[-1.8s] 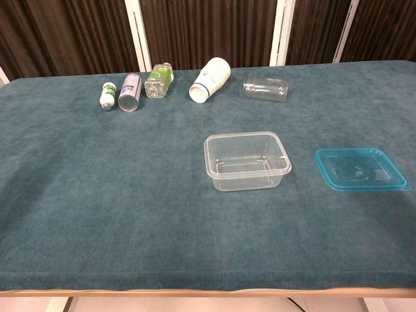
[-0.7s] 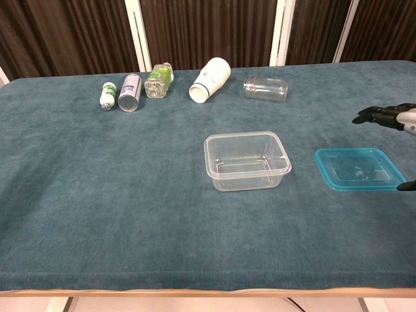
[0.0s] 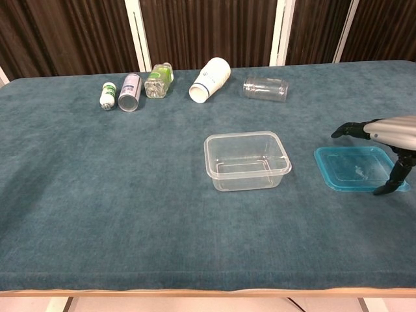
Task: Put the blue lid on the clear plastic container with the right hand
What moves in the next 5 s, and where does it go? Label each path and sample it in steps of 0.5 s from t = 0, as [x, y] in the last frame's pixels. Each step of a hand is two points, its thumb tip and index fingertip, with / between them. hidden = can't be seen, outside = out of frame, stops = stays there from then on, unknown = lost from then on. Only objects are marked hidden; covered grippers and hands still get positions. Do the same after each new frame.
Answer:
blue plastic lid: [361, 168] [360, 168] [359, 165] [355, 144] [322, 128] [276, 137] [254, 143] [250, 146] [249, 149] [247, 145] [246, 142]
five-fingered robot hand: [373, 193]/[332, 136] [370, 195]/[330, 139] [365, 193]/[329, 138] [358, 174]/[328, 115] [328, 162]/[294, 97] [285, 169]/[248, 107] [263, 174]/[227, 112] [258, 176]/[223, 113] [257, 177]/[222, 115] [258, 176]/[223, 119] [272, 183]/[231, 129]

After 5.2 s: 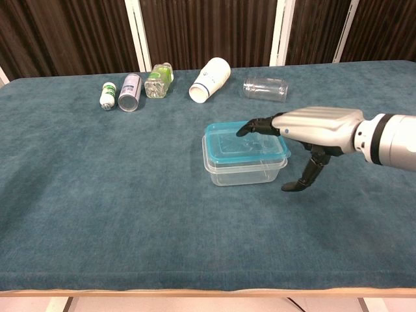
five-fingered robot hand: [281, 189]/[237, 135] [289, 203]/[241, 150] [291, 197]/[244, 142] [294, 188]/[249, 135] [296, 194]/[251, 142] [299, 198]/[252, 146] [300, 201]/[253, 148] [299, 203]/[252, 150] [299, 205]/[251, 151] [297, 203]/[248, 147] [289, 183]/[240, 128]

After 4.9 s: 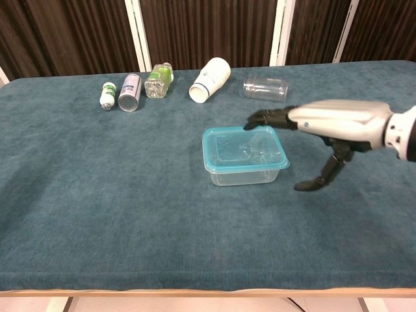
five-fingered robot hand: [294, 188]/[244, 128] [268, 162]/[226, 129] [252, 149]/[216, 132] [251, 152]/[216, 136] [252, 150]/[216, 133] [237, 153]/[196, 133] [242, 163]/[196, 144] [243, 172]/[198, 154] [244, 177]/[199, 158] [247, 180]/[202, 162] [250, 181]/[205, 162]

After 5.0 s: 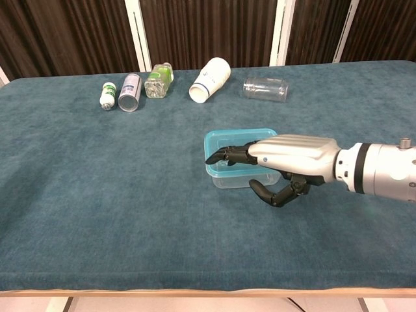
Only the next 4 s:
five-fingered robot hand: [250, 181]/[205, 162] [254, 170]/[210, 152] [241, 154]/[200, 136] [234, 148]/[197, 131] [235, 151]/[199, 133] [238, 153]/[202, 135] [241, 155]/[205, 136] [243, 157]/[208, 138] [244, 158]/[209, 139]

